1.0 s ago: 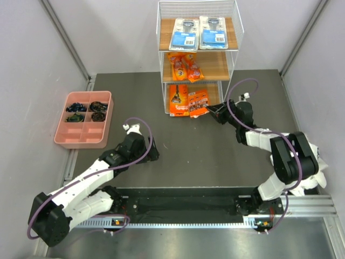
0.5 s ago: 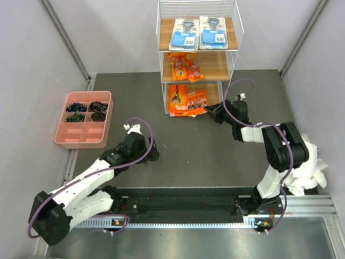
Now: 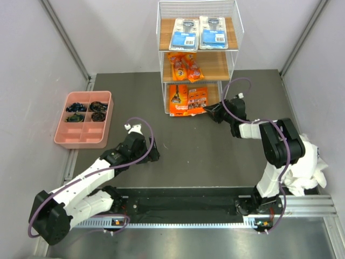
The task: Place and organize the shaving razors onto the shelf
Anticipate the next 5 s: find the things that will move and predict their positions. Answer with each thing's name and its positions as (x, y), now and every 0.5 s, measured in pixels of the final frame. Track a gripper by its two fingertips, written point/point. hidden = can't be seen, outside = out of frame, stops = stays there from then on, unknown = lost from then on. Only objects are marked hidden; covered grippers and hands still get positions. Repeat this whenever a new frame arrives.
robot's right gripper: (205, 108)/(206, 111) (204, 110)/(211, 122) (202, 117)/(206, 123) (201, 125)/(201, 125) (202, 122)/(202, 122) (202, 117)/(202, 117) (201, 115)/(201, 115) (199, 113)/(199, 113) (199, 115)/(199, 115) (201, 119)/(201, 119) (213, 124)/(217, 127)

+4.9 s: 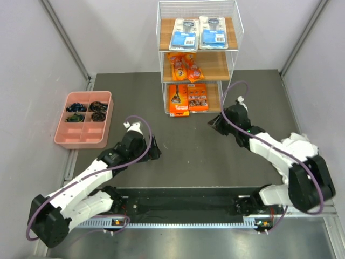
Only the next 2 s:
robot's left gripper: (143, 155)/(160, 152) (142, 147)/(160, 144) (142, 138)/(160, 137) (133, 139)/(149, 133) (130, 140)/(146, 134)
robot's right gripper: (209, 123)/(211, 125) (221, 131)/(234, 137) (227, 140)/(244, 146) (228, 145)/(245, 152) (228, 146)/(246, 152)

